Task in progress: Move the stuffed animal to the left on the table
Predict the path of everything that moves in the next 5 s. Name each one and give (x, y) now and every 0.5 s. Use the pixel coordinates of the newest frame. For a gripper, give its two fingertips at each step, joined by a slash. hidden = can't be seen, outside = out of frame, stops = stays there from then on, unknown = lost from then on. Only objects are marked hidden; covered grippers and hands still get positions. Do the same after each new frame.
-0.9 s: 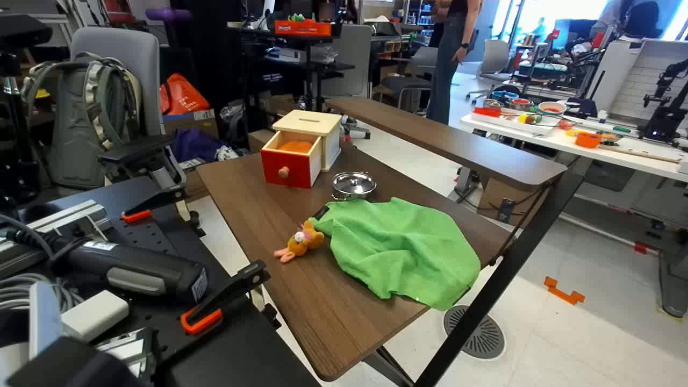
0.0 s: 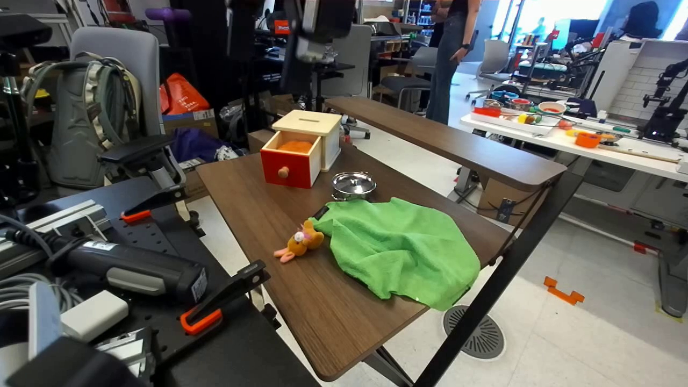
orange stuffed animal: (301, 242) (301, 242) (301, 242) (301, 242) (304, 245) (306, 243) (299, 216) (279, 177) (257, 160) (241, 164) (237, 179)
gripper: (292, 93)/(242, 64) (296, 179)/(258, 150) (292, 234)/(261, 203) (296, 256)/(267, 226) (309, 264)/(286, 241) (303, 255)/(297, 249) (292, 230)/(288, 226) (273, 185)/(269, 182) (253, 168)/(250, 166) (235, 171)/(232, 169) (230, 194)/(226, 191)

